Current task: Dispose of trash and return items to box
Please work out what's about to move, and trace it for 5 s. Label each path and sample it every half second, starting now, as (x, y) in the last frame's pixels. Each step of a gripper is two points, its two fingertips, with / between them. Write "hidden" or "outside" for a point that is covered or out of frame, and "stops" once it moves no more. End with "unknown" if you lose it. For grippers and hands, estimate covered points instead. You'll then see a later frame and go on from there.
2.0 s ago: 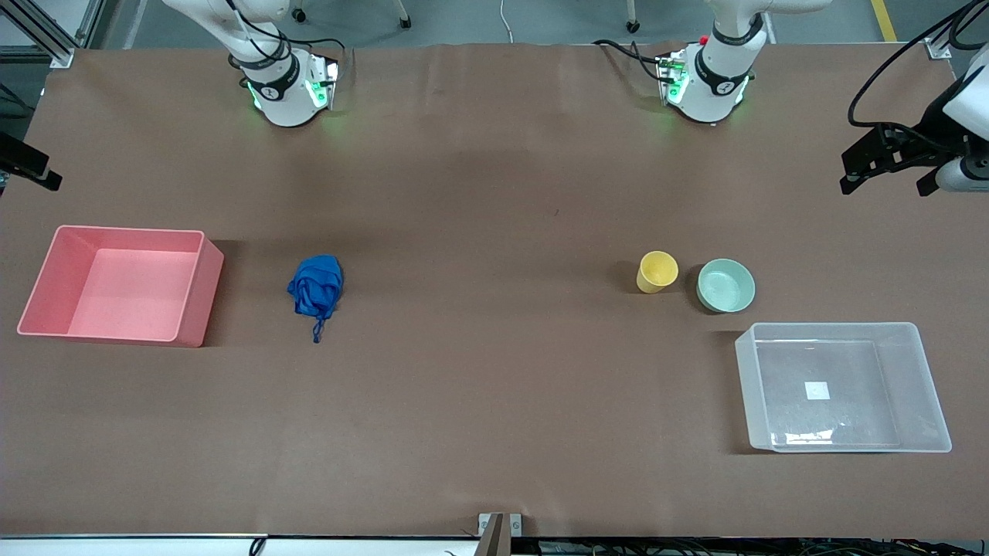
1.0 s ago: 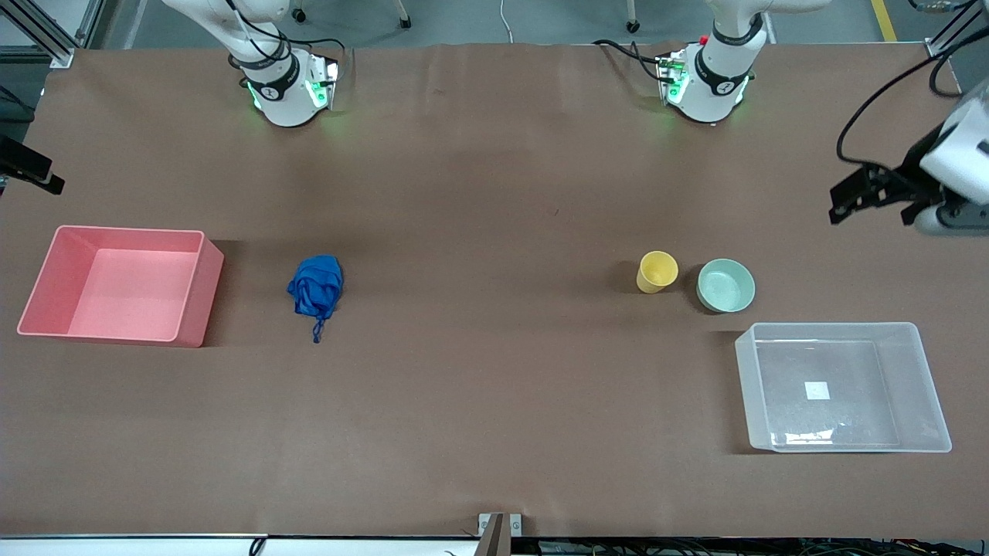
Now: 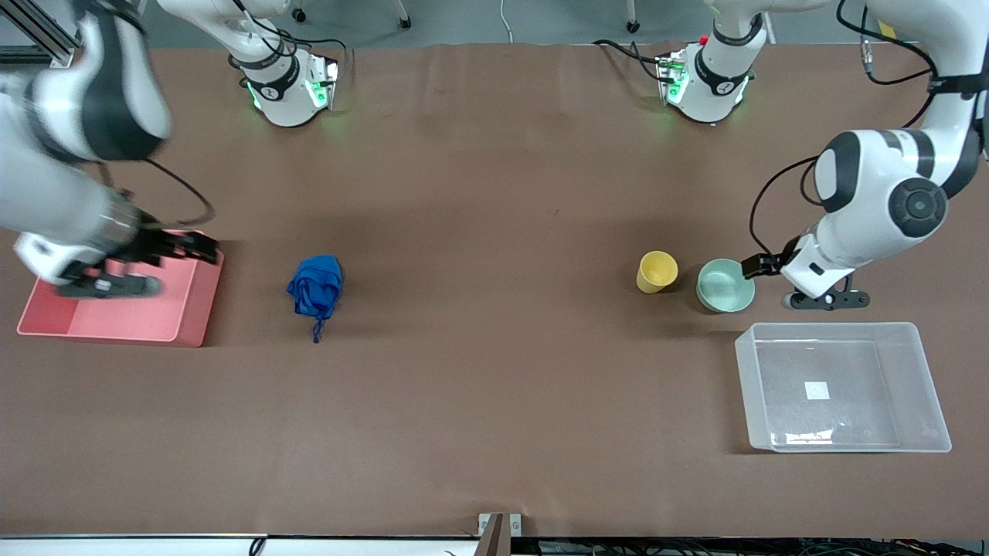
crumpled blue cloth: (317, 290) (317, 290) (317, 290) (317, 292) (241, 281) (161, 270) (102, 277) (150, 290) (165, 295) stops
mint green bowl: (725, 286) (725, 286) (725, 286) (725, 286) (730, 288) (735, 291) (761, 309) (793, 357) (801, 377) stops
robot's left gripper: (747, 275)/(790, 274) (734, 279)/(773, 277) (742, 281)/(775, 280) (730, 286)/(752, 286) (738, 288)/(742, 288) (750, 289)/(752, 290) (789, 312)/(791, 312) (815, 366)/(817, 366) (841, 383)/(842, 383) (822, 382)/(823, 382) (826, 381)/(830, 381)
robot's right gripper: (162, 261)/(214, 259) (273, 282)/(315, 282) (287, 289)/(326, 288) (299, 292)/(323, 292) (304, 288)/(309, 288) (187, 267)/(194, 268) (88, 280)/(95, 280) (144, 288)/(153, 287) (114, 286)/(151, 284) (110, 263)/(163, 271) (81, 208)/(133, 223)

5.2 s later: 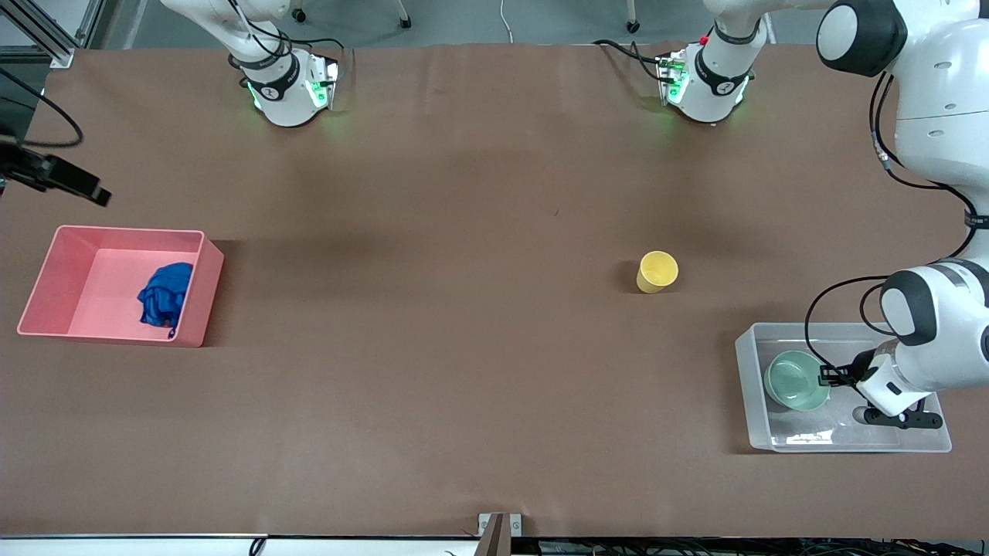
yellow cup: (657, 272) (657, 272) (657, 272) (657, 272) (657, 272) (657, 271) (657, 269) (676, 288) (741, 326) (806, 363) (810, 371)
robot's left gripper: (821, 382)/(830, 382) (842, 379)/(890, 384) (781, 299)/(831, 309) (714, 270)/(757, 281) (670, 264)/(709, 274) (662, 264)/(682, 269) (670, 273)/(671, 274) (690, 290)/(691, 290) (772, 333)/(774, 333) (842, 377)/(844, 377) (826, 376)/(828, 377)
robot's right gripper: (49, 186)/(105, 199) (24, 183)/(85, 190) (33, 182)/(95, 190) (35, 182)/(97, 190) (35, 182)/(97, 190) (31, 182)/(95, 188) (26, 185)/(90, 191) stops

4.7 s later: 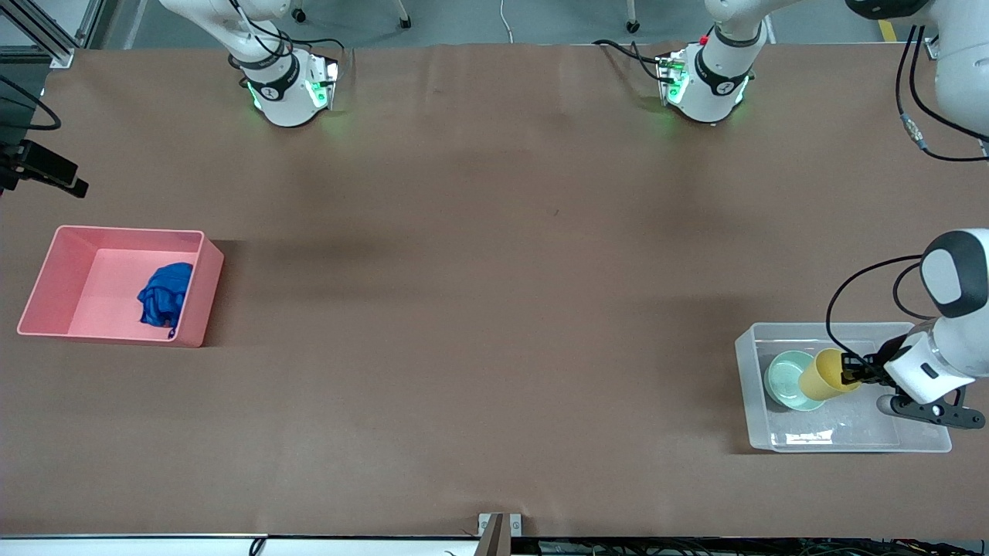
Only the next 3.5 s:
yellow cup: (827, 375) (806, 371) stops
robot's left gripper: (844, 379)/(846, 380) (823, 375)/(825, 376) (822, 378)/(833, 380) (826, 378)/(878, 387) (842, 312)/(906, 320) (848, 256)/(917, 264) (858, 230)/(928, 239) (852, 200)/(924, 208)

